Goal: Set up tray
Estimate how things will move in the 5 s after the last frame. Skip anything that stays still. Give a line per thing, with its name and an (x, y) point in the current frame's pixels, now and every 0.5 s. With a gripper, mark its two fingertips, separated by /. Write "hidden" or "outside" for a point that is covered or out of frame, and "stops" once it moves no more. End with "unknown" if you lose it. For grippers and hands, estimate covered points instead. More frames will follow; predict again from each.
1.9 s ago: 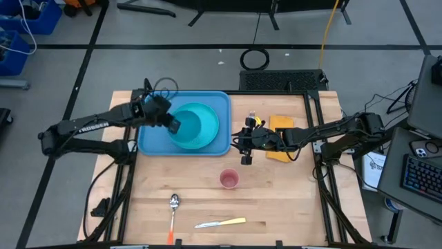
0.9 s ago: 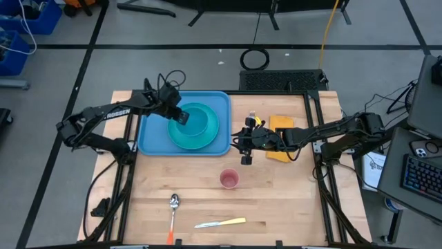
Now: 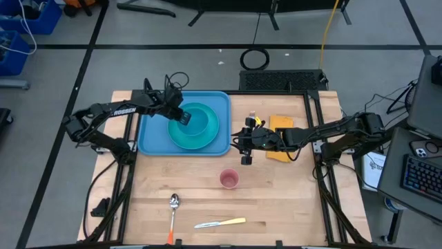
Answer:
robot's left gripper: (182, 115)/(183, 115) (182, 115)/(182, 116) (182, 116)/(182, 116) (181, 115)/(184, 117) (179, 107)/(182, 109) (177, 119)/(179, 122) (178, 135)/(180, 139) (179, 148)/(180, 152) stops
robot's right gripper: (230, 143)/(231, 136) (230, 143)/(231, 136) (230, 143)/(231, 136) (230, 143)/(231, 136) (230, 143)/(231, 136) (230, 150)/(231, 142) (232, 164)/(231, 156) (237, 177)/(234, 169) (242, 190)/(238, 183) (239, 188)/(235, 181) (238, 188)/(234, 181)

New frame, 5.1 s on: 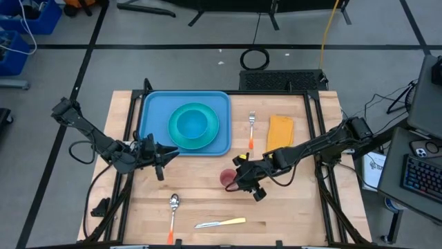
pink cup: (229, 178) (229, 178) (229, 177) (226, 159) (222, 141) (221, 119) (219, 102) (218, 96) (218, 97) stops
robot's right gripper: (238, 188)/(234, 181) (236, 189)/(232, 182) (234, 185)/(232, 183) (231, 177)/(231, 177) (222, 154)/(222, 154) (221, 126)/(221, 126) (220, 111)/(220, 111) (215, 98)/(215, 98) (217, 99)/(217, 99) (217, 102)/(217, 102) (216, 102)/(216, 102)

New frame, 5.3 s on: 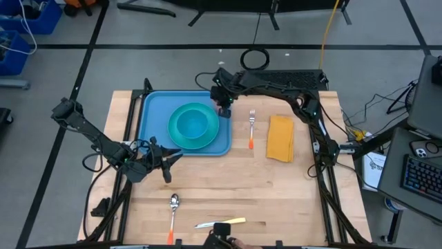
robot's right gripper: (218, 105)/(218, 105) (218, 105)/(218, 105) (218, 107)/(218, 105) (215, 107)/(216, 103) (214, 100)/(215, 95) (217, 99)/(217, 94) (234, 114)/(234, 109) (253, 131)/(254, 126) (266, 152)/(267, 147) (269, 160)/(270, 155) (273, 158)/(273, 154)

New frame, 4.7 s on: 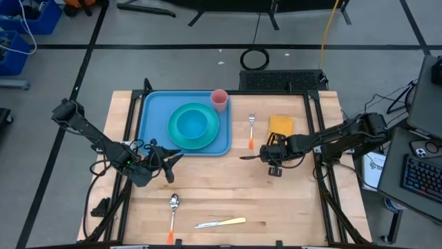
yellow napkin: (280, 138) (280, 138) (280, 138) (278, 138) (276, 142) (269, 147) (262, 158) (256, 168) (254, 172) stops
robot's left gripper: (182, 150)/(184, 154) (182, 150)/(184, 154) (182, 150)/(184, 154) (182, 151)/(184, 154) (182, 149)/(184, 153) (183, 149)/(185, 153) (192, 163)/(193, 168) (211, 168)/(211, 173) (229, 168)/(227, 180) (241, 171)/(239, 183) (245, 172)/(243, 184)
robot's right gripper: (270, 160)/(270, 155) (272, 159)/(272, 153) (275, 157)/(276, 154) (271, 156)/(271, 156) (268, 159)/(268, 159) (262, 164)/(262, 164) (256, 172)/(256, 172) (253, 175)/(253, 175) (254, 178)/(254, 178) (253, 178)/(253, 178) (251, 179)/(251, 179)

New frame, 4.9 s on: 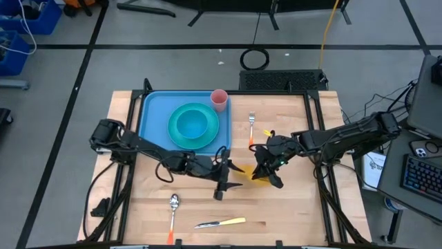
yellow napkin: (252, 174) (251, 175) (251, 176) (251, 178) (251, 180) (250, 181) (250, 181) (247, 182) (231, 182) (212, 169) (193, 165)
robot's left gripper: (244, 172)/(242, 184) (246, 174)/(244, 186) (246, 172)/(244, 184) (245, 176)/(244, 183) (245, 180)/(245, 181) (245, 179)/(245, 180) (244, 178)/(244, 178) (243, 182)/(243, 182) (229, 180)/(229, 180) (206, 165)/(206, 165) (187, 166)/(187, 167)
robot's right gripper: (251, 179)/(251, 179) (249, 179)/(249, 179) (247, 182)/(247, 182) (246, 184)/(246, 184) (245, 184)/(245, 184) (245, 184)/(244, 182) (248, 186)/(244, 179) (248, 170)/(247, 163) stops

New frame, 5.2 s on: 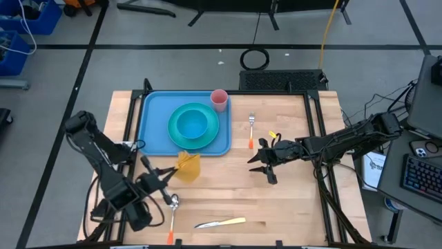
yellow napkin: (186, 167) (178, 163) (175, 158) (169, 147) (162, 144) (158, 139) (155, 132) (154, 129) stops
robot's left gripper: (179, 166)/(179, 166) (170, 160)/(171, 160) (168, 151)/(168, 151) (162, 134)/(162, 134) (154, 127)/(154, 127) (151, 124)/(151, 124) (147, 116)/(147, 116) (152, 116)/(152, 116) (156, 119)/(156, 119) stops

